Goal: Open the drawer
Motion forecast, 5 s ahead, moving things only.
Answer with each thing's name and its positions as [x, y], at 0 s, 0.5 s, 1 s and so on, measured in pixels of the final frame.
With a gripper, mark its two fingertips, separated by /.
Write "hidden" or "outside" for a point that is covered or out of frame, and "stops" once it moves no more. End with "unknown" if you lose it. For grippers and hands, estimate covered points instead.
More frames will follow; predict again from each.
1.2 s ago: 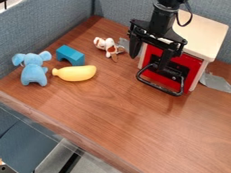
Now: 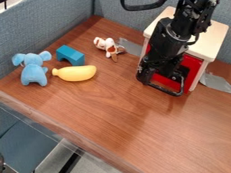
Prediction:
red-fronted drawer with black handle: [178, 61] [178, 61] [178, 61] [177, 62] [173, 66] [169, 71] [166, 75] [161, 81] [160, 82] stops
black robot gripper: [145, 85]/[167, 76] [139, 85]/[157, 75] [137, 89]/[154, 80] [135, 94]/[151, 86] [130, 99]/[143, 92] [125, 103]/[136, 97] [120, 108]/[129, 103] [112, 117]/[126, 110] [108, 120]/[130, 113] [115, 104]/[143, 96] [109, 84]/[147, 86]

